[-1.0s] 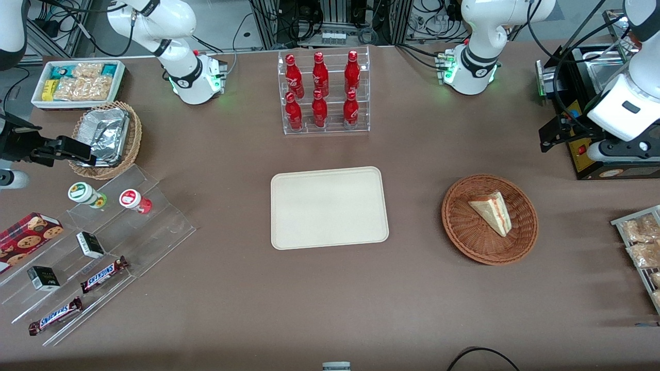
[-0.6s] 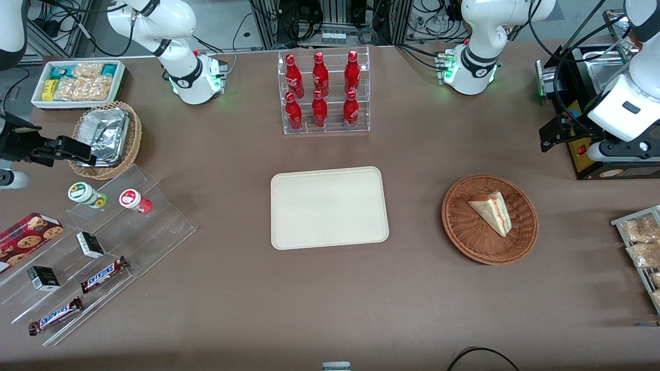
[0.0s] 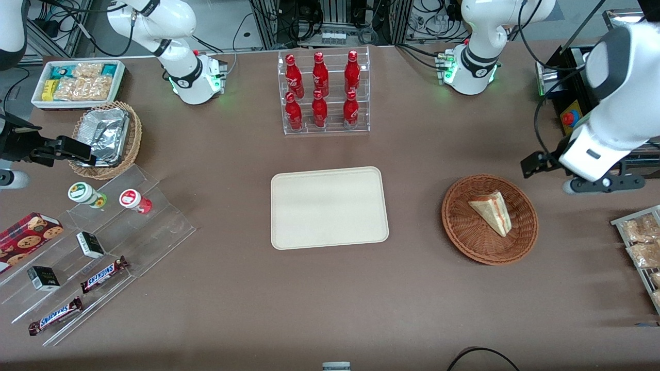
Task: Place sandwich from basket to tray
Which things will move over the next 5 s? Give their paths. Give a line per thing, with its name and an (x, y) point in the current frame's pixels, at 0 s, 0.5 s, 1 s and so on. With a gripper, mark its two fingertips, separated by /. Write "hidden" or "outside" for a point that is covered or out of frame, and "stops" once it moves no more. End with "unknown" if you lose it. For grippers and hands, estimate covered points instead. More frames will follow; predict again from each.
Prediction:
triangular sandwich: (493, 211) (493, 211) (493, 211) (493, 211) (493, 211) (493, 212) (493, 214) (459, 212) (400, 208) (358, 203) (338, 199)
gripper: (526, 175)/(565, 172) (507, 197)/(537, 186) (494, 205)/(519, 193) (485, 211)/(509, 198) (485, 210)/(507, 199) (491, 207)/(498, 204) (495, 207)/(500, 205) (463, 202)/(468, 201) (391, 192)/(396, 192) (347, 191)/(352, 191) (333, 188)/(337, 188)

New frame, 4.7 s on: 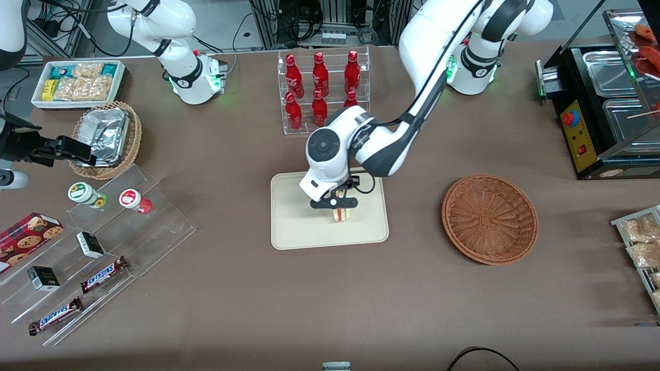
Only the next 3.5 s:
gripper: (337, 190)/(341, 189) (331, 186)/(335, 186) (325, 185)/(339, 186) (323, 187)/(350, 187) (345, 187)/(375, 183) (403, 187)/(438, 181) (477, 171)/(517, 169) (528, 143)/(570, 141)

